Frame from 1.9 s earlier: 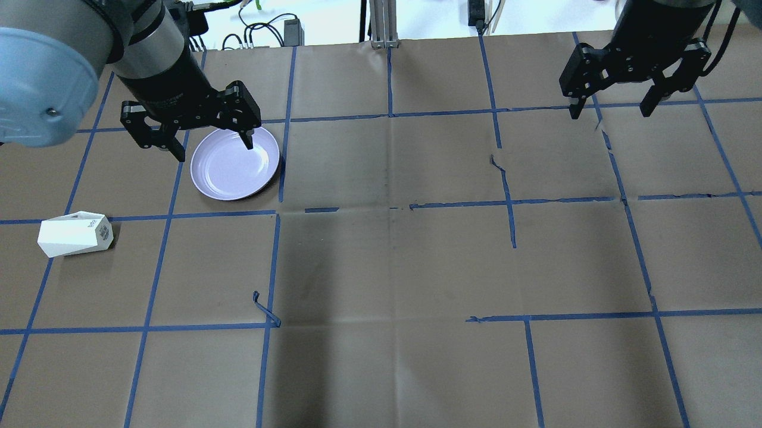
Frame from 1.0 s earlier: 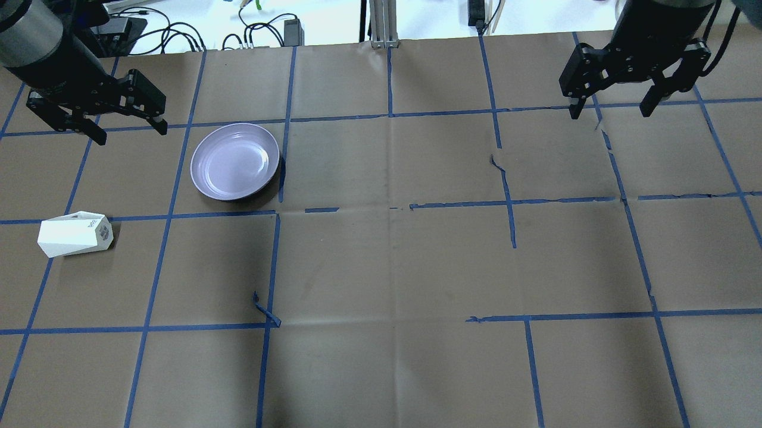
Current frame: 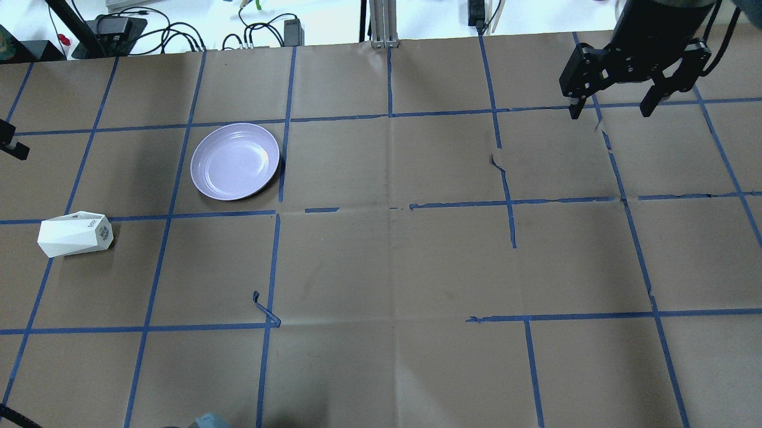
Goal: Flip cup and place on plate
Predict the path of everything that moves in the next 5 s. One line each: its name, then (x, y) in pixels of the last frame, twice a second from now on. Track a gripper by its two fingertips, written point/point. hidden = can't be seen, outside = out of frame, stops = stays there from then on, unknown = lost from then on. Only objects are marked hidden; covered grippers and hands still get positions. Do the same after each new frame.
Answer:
white faceted cup: (75, 234) (75, 234) (75, 234) (75, 234) (75, 234) (75, 234) (75, 234) (74, 231) (62, 221) (35, 202) (11, 169)
robot's left gripper: outside/(24, 153) outside/(0, 164) outside outside/(6, 180) (21, 216)/(15, 207) (54, 232)/(37, 223) (62, 232)/(40, 219) (64, 223)/(50, 214) (56, 217)/(55, 216) (12, 192)/(11, 191) outside

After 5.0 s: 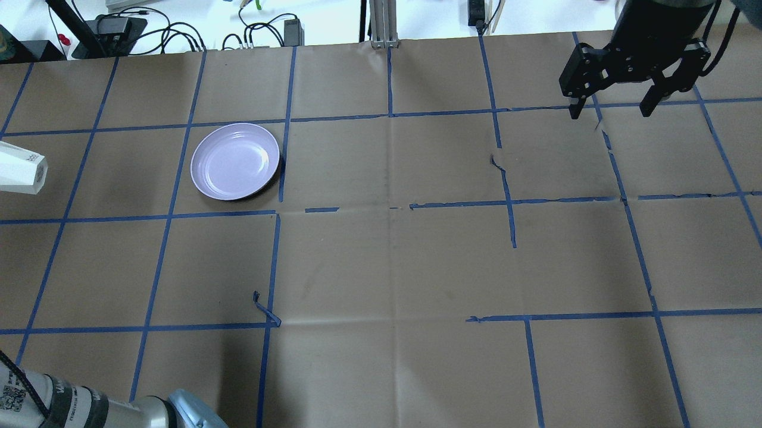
white faceted cup: (10, 168) (62, 127) (117, 106) (152, 108) (171, 118) (213, 138) (230, 149) (235, 161) (235, 163) (231, 159) (229, 157)
robot's left gripper: outside (57, 100)/(58, 99) (135, 83)/(137, 83) (169, 85)/(172, 84) (185, 97)/(187, 97) (226, 123)/(228, 123) (241, 133)/(244, 133) (243, 148)/(245, 148) (237, 153)/(252, 153) (207, 138)/(249, 139) (179, 142)/(233, 140)

